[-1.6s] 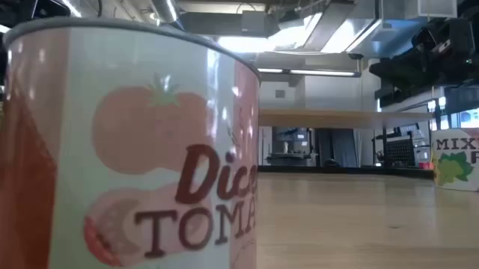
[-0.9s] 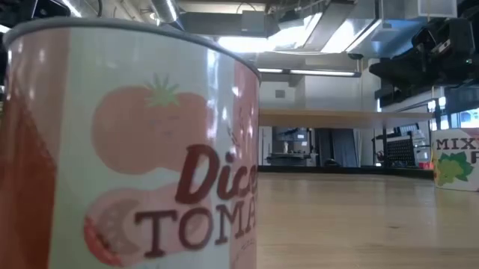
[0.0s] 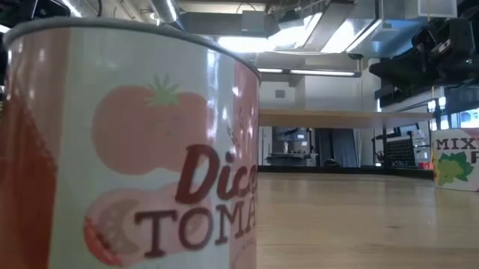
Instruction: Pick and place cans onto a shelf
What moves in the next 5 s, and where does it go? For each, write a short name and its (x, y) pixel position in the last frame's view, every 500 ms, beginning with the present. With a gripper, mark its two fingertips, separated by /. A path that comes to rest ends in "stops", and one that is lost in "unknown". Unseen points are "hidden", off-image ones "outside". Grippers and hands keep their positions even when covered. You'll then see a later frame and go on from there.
robot's left gripper: (91, 30)/(91, 30) (91, 30)/(91, 30) (131, 30)/(131, 30) (146, 23)/(146, 23) (133, 33)/(133, 33) (132, 29)/(132, 29) (80, 42)/(81, 38) (64, 52)/(60, 47) (36, 92)/(30, 88) (33, 110)/(28, 107) (27, 114)/(27, 114)
robot's right gripper: (369, 69)/(368, 70) (369, 70)/(368, 70) (373, 55)/(373, 56) (394, 20)/(393, 21) (383, 26)/(382, 28) stops

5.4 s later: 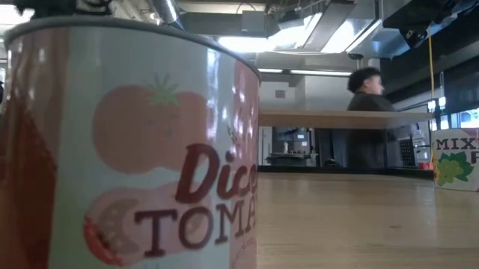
green oranges can: hidden hidden (232, 45) (284, 55) (281, 52) (296, 52) (293, 49) (286, 56) (270, 100) (271, 140) (273, 145)
robot's left gripper: (68, 81)/(68, 81) (155, 34)/(155, 34) (225, 26)/(225, 26) (271, 30)/(271, 30) (269, 28)/(269, 28) (283, 26)/(283, 26) (269, 18)/(269, 18) (284, 32)/(284, 32) (268, 73)/(268, 73) (270, 107)/(270, 107) (273, 108)/(273, 108)
robot's right gripper: (382, 25)/(382, 26) (382, 25)/(382, 27) (382, 24)/(381, 25) (363, 11)/(362, 12) (339, 23)/(339, 24) (323, 21)/(323, 22) (331, 9)/(331, 10) stops

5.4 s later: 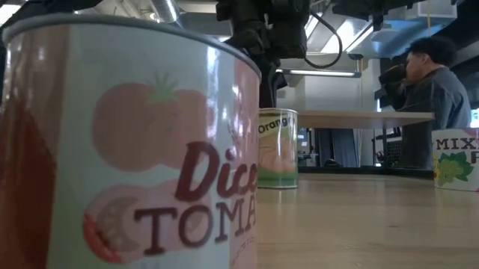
green oranges can: (274, 149) (273, 149) (273, 149) (273, 149) (273, 149) (273, 149) (273, 149) (272, 149) (268, 148) (267, 118) (267, 80)
robot's left gripper: (275, 109)/(273, 107) (264, 36)/(264, 34) outside outside outside outside stops
robot's right gripper: (331, 11)/(331, 12) (335, 4)/(335, 5) (327, 24)/(327, 24) (304, 24)/(302, 26) (302, 48)/(292, 52) (292, 79)/(282, 83) (289, 108)/(279, 111) (283, 118)/(276, 120) (277, 116)/(277, 116) (298, 74)/(297, 74) (272, 32)/(272, 32)

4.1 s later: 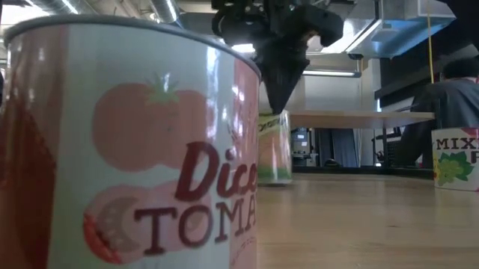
green oranges can: (267, 148) (267, 110) (267, 73) (276, 66) (289, 81) (296, 91) (296, 92) (296, 92) (296, 92) (285, 93) (279, 93)
robot's right gripper: (279, 111)/(279, 111) (296, 62)/(296, 62) (271, 33)/(271, 33) (279, 42)/(279, 42) (289, 59)/(289, 59) (297, 76)/(297, 76) (289, 55)/(289, 55) (308, 48)/(308, 48) (317, 93)/(317, 93) (298, 93)/(298, 93) (298, 89)/(298, 89)

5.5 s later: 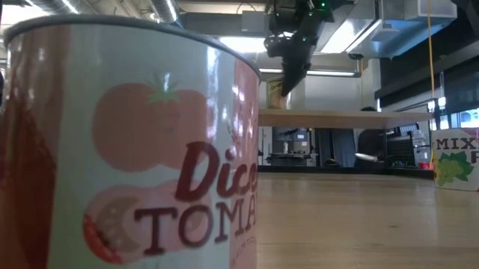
green oranges can: (279, 93) (277, 95) (274, 95) (269, 96) stops
robot's left gripper: outside outside outside outside outside (178, 34)/(178, 33) (207, 86)/(207, 86) (198, 115)/(198, 115) (199, 128)/(200, 129) (200, 130)/(200, 131) (198, 139)/(198, 139)
robot's right gripper: (283, 96)/(283, 96) (277, 94)/(277, 94) (294, 98)/(294, 98) (281, 95)/(281, 95) (289, 83)/(289, 83) (302, 43)/(302, 43) (317, 22)/(317, 22) (319, 20)/(319, 20) (319, 21)/(319, 21) stops

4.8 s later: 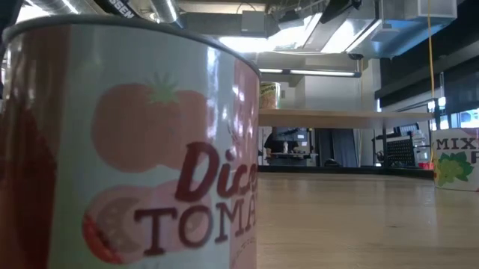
yellow carrots can: hidden hidden hidden (224, 53) (256, 58) (274, 74) (274, 85) stops
robot's left gripper: (197, 136)/(197, 136) (201, 128)/(201, 128) (211, 80)/(211, 80) (223, 26)/(223, 26) (256, 14)/(256, 14) (270, 49)/(270, 49) (269, 58)/(269, 58) (271, 57)/(270, 57) (267, 38)/(267, 39) (237, 3)/(237, 3) outside
robot's right gripper: (321, 23)/(321, 23) (321, 23)/(321, 23) (321, 23)/(321, 23) (321, 23)/(321, 23) (321, 23)/(321, 23) (321, 23)/(321, 23) (321, 23)/(321, 23) (321, 23)/(321, 23) (322, 19)/(322, 19) (304, 36)/(304, 36) (270, 67)/(270, 67)

